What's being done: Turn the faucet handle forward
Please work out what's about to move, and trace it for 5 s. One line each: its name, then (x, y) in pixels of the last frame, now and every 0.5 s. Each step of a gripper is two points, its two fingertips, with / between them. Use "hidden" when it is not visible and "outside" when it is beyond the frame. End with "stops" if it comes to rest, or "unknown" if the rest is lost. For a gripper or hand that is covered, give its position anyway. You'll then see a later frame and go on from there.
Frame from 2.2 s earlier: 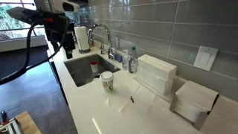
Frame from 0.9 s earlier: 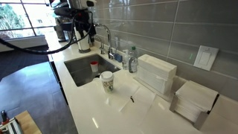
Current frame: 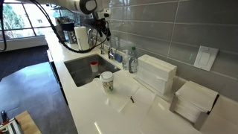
gripper: (109, 40)/(102, 37) (110, 42)/(104, 39) (111, 43)/(105, 40) (116, 46)/(110, 43) (116, 48)/(111, 45) (117, 50)/(114, 48) (118, 50)/(115, 49) (117, 50)/(115, 49) (117, 50)/(115, 49) (116, 50)/(115, 50) (111, 51)/(111, 50)

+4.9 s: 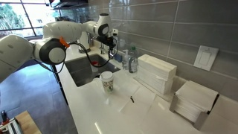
gripper: (112, 51)/(112, 50) (109, 51)/(108, 51) (113, 48)/(110, 47) (115, 45)/(115, 45) (116, 47)/(116, 47) (116, 48)/(116, 48) (116, 49)/(116, 49) (113, 51)/(113, 51) (113, 51)/(113, 51) (112, 48)/(112, 48) (106, 43)/(104, 43)

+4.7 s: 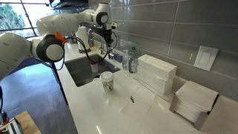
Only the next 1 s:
gripper: (110, 47)/(110, 47) (104, 40)/(102, 39) (100, 27)/(94, 27)

